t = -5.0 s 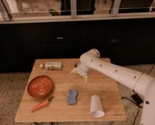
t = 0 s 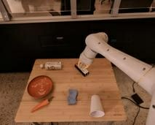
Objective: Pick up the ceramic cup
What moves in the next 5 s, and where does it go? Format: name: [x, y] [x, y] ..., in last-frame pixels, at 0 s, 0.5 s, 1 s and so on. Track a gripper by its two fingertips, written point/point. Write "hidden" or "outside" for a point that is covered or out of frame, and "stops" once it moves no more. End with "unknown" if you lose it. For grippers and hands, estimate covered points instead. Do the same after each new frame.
robot's right gripper: [82, 71]/[79, 69] [83, 70]/[80, 68] [84, 70]/[81, 68] [86, 70]/[83, 68] [91, 73]/[82, 68] [94, 75]/[82, 69] [92, 75]/[84, 71] [98, 76]/[86, 70] [99, 77]/[84, 69] [101, 77]/[85, 68] [104, 77]/[89, 68]

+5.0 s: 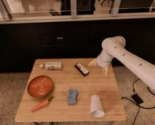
robot's right gripper: [104, 77]/[89, 68] [106, 76]/[91, 68] [106, 76]/[92, 67] [105, 74]/[91, 66] [106, 75]/[92, 66] [107, 74]/[93, 66] [108, 78]/[93, 70] [110, 86]/[94, 80] [113, 92]/[96, 86] [108, 88]/[96, 84] [108, 87]/[97, 83]

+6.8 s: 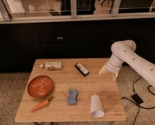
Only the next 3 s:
robot's right gripper: [111, 81]/[98, 77] [116, 84]/[98, 80] [119, 101]/[100, 98] [116, 119]/[96, 118] [112, 120]/[92, 119] [107, 119]/[88, 118] [106, 117]/[87, 116]

